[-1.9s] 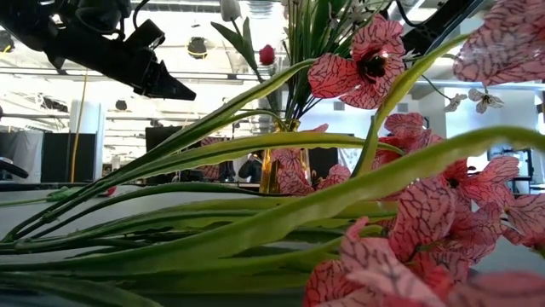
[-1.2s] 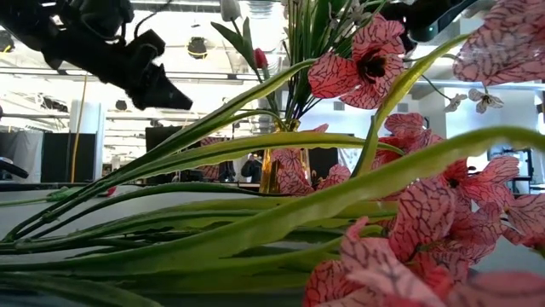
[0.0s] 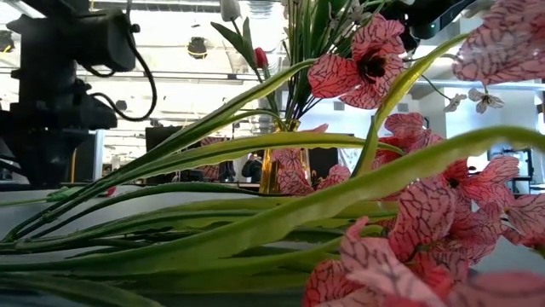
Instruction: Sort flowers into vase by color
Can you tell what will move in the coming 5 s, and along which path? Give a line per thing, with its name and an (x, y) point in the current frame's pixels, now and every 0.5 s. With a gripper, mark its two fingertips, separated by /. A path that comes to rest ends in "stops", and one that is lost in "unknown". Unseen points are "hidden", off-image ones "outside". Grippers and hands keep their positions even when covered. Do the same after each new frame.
red tulip with green stem: (53, 198) (53, 198) (111, 162) (170, 112) (194, 70) (214, 35) (234, 17) (257, 17) (274, 28) (280, 38) (282, 45)
robot's left gripper: (38, 185)/(50, 186) (38, 202)/(50, 204) (77, 194)/(77, 194) (176, 112)/(176, 112) (191, 80)/(191, 80) (215, 2)/(215, 2) outside (266, 4)/(266, 4) (273, 19)/(273, 19) (284, 37)/(284, 37) (285, 44)/(285, 44)
robot's right gripper: (306, 87)/(308, 92) (306, 87)/(308, 92) (306, 88)/(308, 92) (309, 92)/(310, 98) (310, 95)/(311, 101) (311, 96)/(312, 103) (311, 97)/(313, 103) (313, 99)/(315, 105) (326, 93)/(327, 101) (327, 87)/(328, 96) (327, 87)/(328, 97)

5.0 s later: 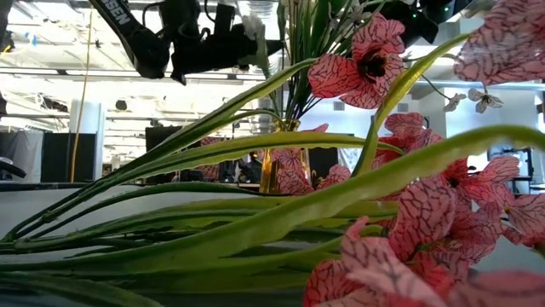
red tulip with green stem: (282, 45) (284, 55) (284, 63) (276, 73) (276, 78) stops
robot's left gripper: (285, 44)/(285, 44) (286, 58)/(286, 58) (286, 66)/(287, 64) (277, 79)/(279, 76) (263, 99)/(265, 95) (228, 105)/(229, 104) (213, 102)/(215, 100) (215, 101)/(215, 98) (213, 103)/(212, 101) stops
robot's right gripper: (327, 87)/(328, 97) (327, 88)/(328, 97) (327, 88)/(328, 97) (327, 88)/(328, 97) (329, 87)/(329, 96) (344, 81)/(343, 92) (410, 85)/(399, 101) (518, 64)/(483, 89) outside outside outside

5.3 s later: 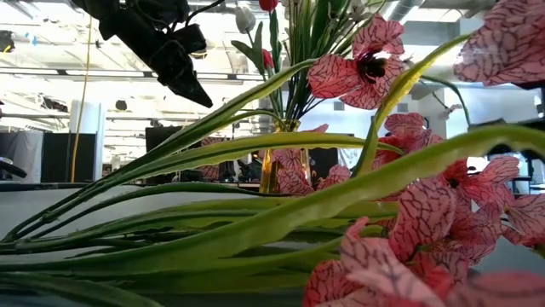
red tulip with green stem: (276, 78) (276, 78) (276, 78) (276, 78) (276, 78) (276, 78) (276, 78) (276, 78) (275, 79) (275, 85) (282, 102)
small pink blossom sprig: hidden hidden hidden hidden hidden hidden hidden hidden (324, 29) (306, 43) (298, 50)
robot's left gripper: (210, 106)/(209, 103) (210, 106)/(209, 103) (210, 106)/(209, 103) (211, 104)/(211, 101) (212, 103)/(211, 100) (213, 102)/(211, 99) (213, 102)/(211, 100) (208, 107)/(205, 104) (228, 94)/(226, 90) stops
robot's right gripper: outside outside outside outside outside outside outside (321, 22)/(321, 22) (311, 51)/(311, 51) (302, 71)/(302, 71) (305, 75)/(305, 75)

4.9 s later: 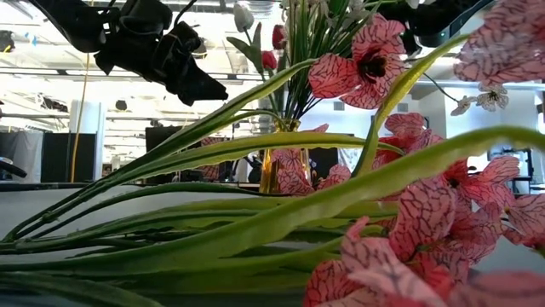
small pink blossom sprig: (298, 49) (297, 51) (295, 52) (293, 58) (289, 66) (286, 72) stops
robot's left gripper: (227, 96)/(225, 91) (227, 96)/(225, 91) (227, 96)/(225, 91) (227, 96)/(225, 91) (225, 99)/(222, 94) (225, 99)/(222, 94) (223, 102)/(221, 96) (223, 102)/(221, 96) (224, 91)/(218, 82) (195, 73)/(180, 60) (148, 97)/(124, 83)
robot's right gripper: (304, 72)/(304, 72) (304, 74)/(304, 77) (304, 75)/(308, 84) (300, 70)/(306, 84) (299, 88)/(305, 100) (310, 82)/(316, 93) (322, 75)/(328, 84) (340, 69)/(346, 78) (373, 56)/(384, 63) outside/(407, 7) outside

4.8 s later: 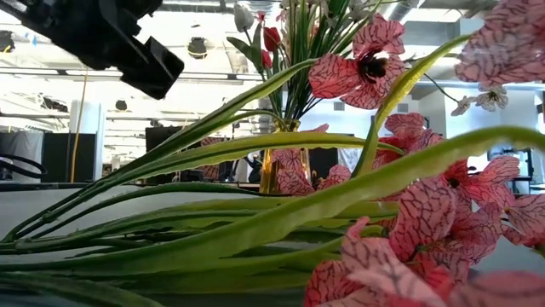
pink veined flower bunch with long leaves: (315, 192) (315, 192) (315, 192) (315, 192) (315, 185) (315, 166) (328, 179) (62, 22) hidden (183, 13) (220, 28)
robot's left gripper: (167, 83)/(144, 69) (150, 87)/(126, 76) (105, 134)/(68, 122) (38, 104)/outside outside outside outside outside outside outside (228, 15)/(228, 15)
robot's right gripper: outside outside outside outside outside outside outside outside outside outside/(430, 1) (418, 36)/(427, 44)

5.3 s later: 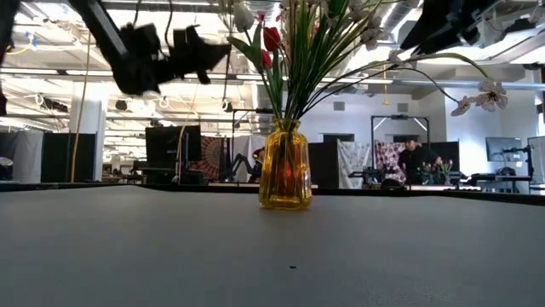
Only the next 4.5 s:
pink veined flower bunch with long leaves: (228, 38) (239, 40) (251, 41) (261, 43) (267, 43) (272, 43) (276, 48) (282, 55) (287, 62) (289, 69)
robot's left gripper: (231, 45)/(231, 45) (256, 66)/(256, 66) (273, 60)/(273, 60) (282, 78)/(282, 78) (297, 69)/(297, 69) (293, 76)/(293, 76) (298, 78)/(298, 78) (295, 92)/(295, 92) (298, 101)/(298, 101) (296, 108)/(296, 108)
robot's right gripper: (404, 50)/(415, 58) (403, 54)/(415, 61) (398, 46)/(408, 57) (396, 44)/(406, 55) (391, 53)/(401, 63) stops

